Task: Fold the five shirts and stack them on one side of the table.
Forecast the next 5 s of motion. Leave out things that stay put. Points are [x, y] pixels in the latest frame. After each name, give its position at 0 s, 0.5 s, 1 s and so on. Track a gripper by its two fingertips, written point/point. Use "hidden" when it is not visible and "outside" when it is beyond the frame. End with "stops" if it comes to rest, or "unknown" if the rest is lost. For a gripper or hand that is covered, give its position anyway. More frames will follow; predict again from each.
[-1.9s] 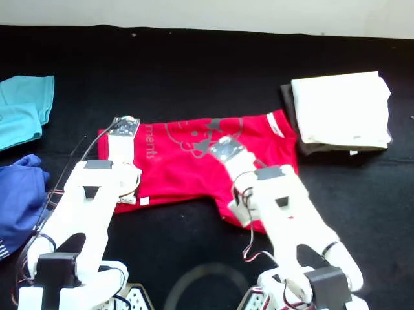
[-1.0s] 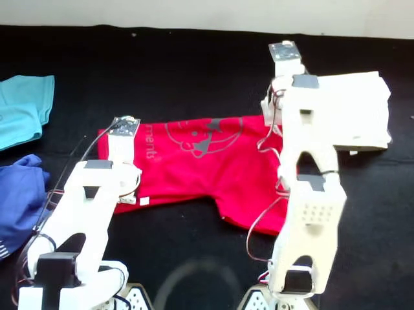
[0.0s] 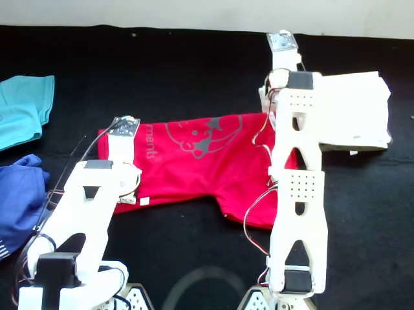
red printed T-shirt: [207, 165] [207, 166] [208, 157] [207, 157] [206, 158] [206, 158] [206, 158] [206, 158] [206, 158] [202, 153] [194, 149]
right gripper: [268, 113]/[281, 112] [246, 127]/[256, 124] [253, 118]/[260, 116] [260, 105]/[272, 103] [269, 91]/[287, 90] [267, 154]/[280, 146] [250, 207]/[260, 196] [247, 211]/[255, 198] [251, 202]/[256, 195] [254, 174]/[258, 170] [243, 146]/[247, 142]

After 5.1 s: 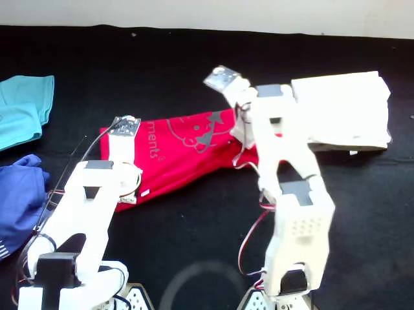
left gripper: [129, 191]/[133, 191] [129, 191]/[133, 191] [129, 191]/[133, 191] [129, 191]/[133, 191] [129, 191]/[133, 191] [129, 191]/[133, 191] [120, 188]/[128, 186] [104, 182]/[120, 178] [98, 172]/[117, 168] [92, 171]/[114, 167] [100, 170]/[117, 168]
right gripper: [241, 141]/[245, 137] [234, 122]/[239, 118] [215, 139]/[220, 134] [196, 155]/[201, 151] [190, 168]/[195, 164] [193, 173]/[198, 169] [212, 160]/[219, 156] [242, 136]/[253, 132] [248, 138]/[259, 135] stops

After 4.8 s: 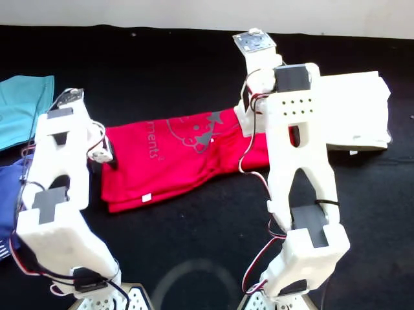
red printed T-shirt: [193, 150] [193, 150] [167, 154] [168, 153] [199, 148] [217, 145] [219, 146] [223, 148] stops
left gripper: [94, 172]/[115, 169] [109, 167]/[121, 167] [76, 162]/[82, 161] [101, 143]/[105, 143] [182, 138]/[186, 139] [247, 134]/[251, 137] [251, 134]/[257, 139] [211, 127]/[220, 130] [234, 150]/[241, 154] [257, 173]/[261, 178] [230, 148]/[237, 152]
right gripper: [248, 139]/[259, 135] [249, 136]/[261, 132] [264, 153]/[277, 150] [287, 199]/[299, 199] [300, 236]/[310, 238] [309, 224]/[319, 227] stops

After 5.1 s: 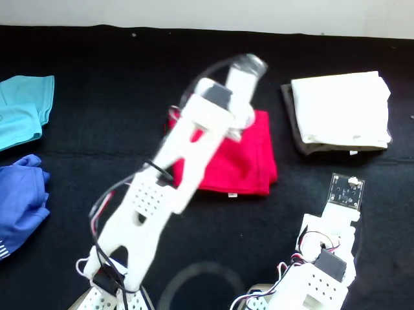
left gripper: [223, 142]/[230, 146] [180, 127]/[190, 130] [158, 130]/[168, 132] [136, 129]/[146, 130] [122, 125]/[132, 125] [122, 125]/[132, 125] [119, 125]/[129, 125] [103, 123]/[114, 122] [103, 115]/[116, 114] [159, 118]/[175, 122] [169, 127]/[186, 131]
right gripper: [310, 222]/[320, 225] [305, 212]/[317, 214] [288, 163]/[302, 165] [269, 129]/[284, 130] [256, 121]/[267, 120] [256, 116]/[261, 116] [252, 110]/[257, 109] [248, 109]/[254, 108] [253, 110]/[263, 108] [250, 112]/[269, 109] [248, 158]/[266, 155]

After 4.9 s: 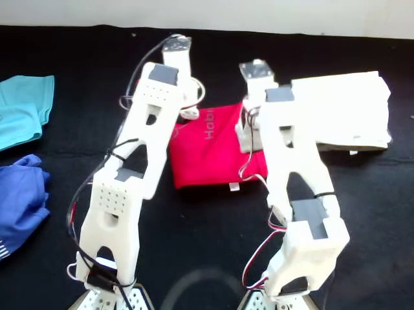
red printed T-shirt: [221, 144] [221, 143] [220, 143] [220, 143] [219, 144] [219, 144] [219, 144] [219, 145] [221, 145] [221, 145] [256, 114]
left gripper: [168, 125]/[186, 130] [173, 132]/[182, 134] [170, 129]/[175, 130] [170, 128]/[175, 129] [166, 126]/[173, 127] [155, 117]/[166, 118] [124, 118]/[137, 118] [68, 126]/[83, 123] [6, 147]/[20, 141] outside [0, 154]/[8, 147]
right gripper: [246, 155]/[265, 152] [256, 168]/[273, 166] [262, 153]/[280, 152] [245, 121]/[263, 118] [253, 114]/[270, 113] [254, 112]/[270, 111] [245, 124]/[263, 123] [243, 141]/[260, 139] [245, 143]/[254, 141] [247, 143]/[252, 142] [270, 114]/[276, 114]

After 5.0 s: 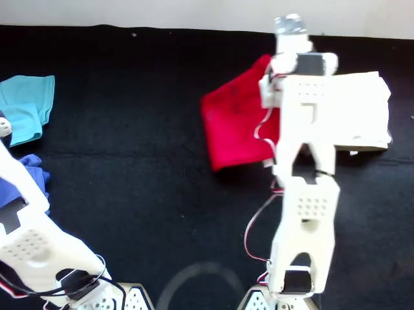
red printed T-shirt: [256, 114] [314, 97] [335, 94] [334, 93] [338, 94] [341, 95] [341, 96] [342, 96] [342, 97] [342, 98] [340, 102]
left gripper: [0, 154]/[8, 147] [0, 152]/[11, 145] [0, 150]/[14, 144] [4, 148]/[18, 142] [6, 147]/[20, 141] [6, 147]/[20, 141] [5, 148]/[20, 141] [5, 148]/[19, 141] [9, 153]/[23, 146] [14, 160]/[28, 152] [22, 162]/[35, 154]
right gripper: [270, 114]/[276, 114] [325, 103]/[331, 105] [353, 101]/[358, 101] [357, 102]/[363, 102] [363, 104]/[368, 104] [364, 106]/[371, 107] [363, 106]/[372, 108] [361, 106]/[373, 109] [348, 103]/[363, 107] [332, 106]/[347, 110] [318, 125]/[330, 127]

